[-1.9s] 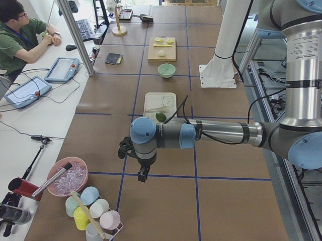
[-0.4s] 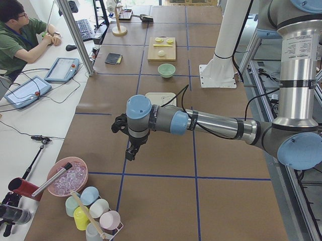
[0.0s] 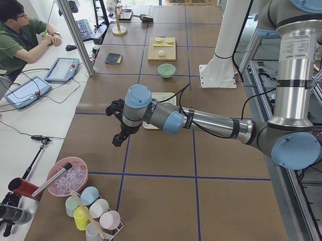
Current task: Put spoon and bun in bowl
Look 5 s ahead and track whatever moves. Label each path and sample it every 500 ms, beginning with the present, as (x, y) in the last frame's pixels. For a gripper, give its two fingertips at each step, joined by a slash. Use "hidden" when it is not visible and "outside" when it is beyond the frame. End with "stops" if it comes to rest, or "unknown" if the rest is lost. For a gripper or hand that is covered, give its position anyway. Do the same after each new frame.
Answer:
white spoon: hidden hidden (158, 108) (158, 108) (158, 108) (158, 108) (158, 108) (158, 108) (158, 102) (157, 97) (157, 91)
robot's left gripper: (118, 143)/(132, 131) (113, 124)/(125, 112) (129, 103)/(138, 92) (142, 100)/(147, 89) (146, 106)/(148, 97) (150, 107)/(151, 100) (152, 110)/(152, 103) (153, 112)/(153, 106) (153, 112)/(153, 108) (153, 107)/(153, 106) (151, 93)/(151, 91)

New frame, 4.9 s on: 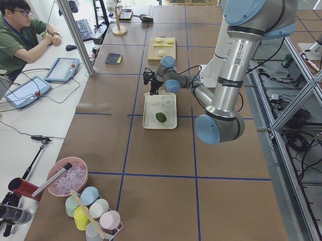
white spoon: (157, 92) (159, 83) (162, 74) (162, 72) stops
robot's left gripper: (151, 96)/(151, 94) (156, 78)/(155, 76) (160, 76)/(160, 75) (161, 72)/(160, 71) (160, 72)/(160, 70) (161, 72)/(160, 70) (162, 73)/(160, 67) (158, 75)/(159, 65) (137, 87)/(141, 77) (122, 126)/(129, 114) (129, 165)/(137, 149)
robot's right gripper: (160, 4)/(159, 1) (160, 4)/(159, 1) (160, 4)/(159, 1) (160, 4)/(159, 1) (160, 4)/(159, 1) (160, 4)/(159, 1) (160, 4)/(158, 1) (159, 3)/(157, 0) (158, 4)/(154, 2) (154, 10)/(150, 8) (154, 28)/(152, 24)

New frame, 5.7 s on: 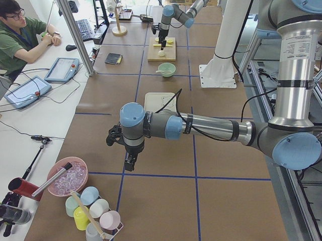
round white bun: (162, 53) (162, 53) (162, 53) (162, 53) (164, 59) (166, 66) (168, 69) stops
robot's left gripper: (132, 168)/(139, 152) (136, 168)/(143, 152) (136, 168)/(143, 151) (136, 168)/(143, 151) (136, 167)/(143, 151) (136, 167)/(143, 151) (136, 168)/(143, 151) (139, 170)/(146, 153) (151, 171)/(157, 153) (153, 171)/(159, 154) (154, 173)/(159, 155)
robot's right gripper: (162, 51)/(160, 45) (165, 55)/(163, 49) (165, 56)/(163, 52) (164, 55)/(164, 54) (163, 56)/(163, 56) (169, 63)/(168, 62) (171, 65)/(170, 61) (162, 55)/(160, 49) (148, 30)/(145, 25) (151, 10)/(149, 5) (166, 6)/(165, 2)

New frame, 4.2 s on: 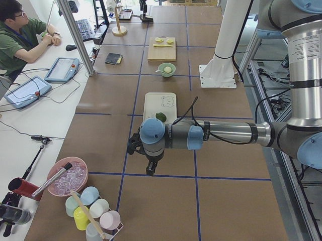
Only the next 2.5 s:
robot's right gripper: (146, 18)/(144, 13) (159, 7)/(157, 2) (168, 6)/(167, 2) stops

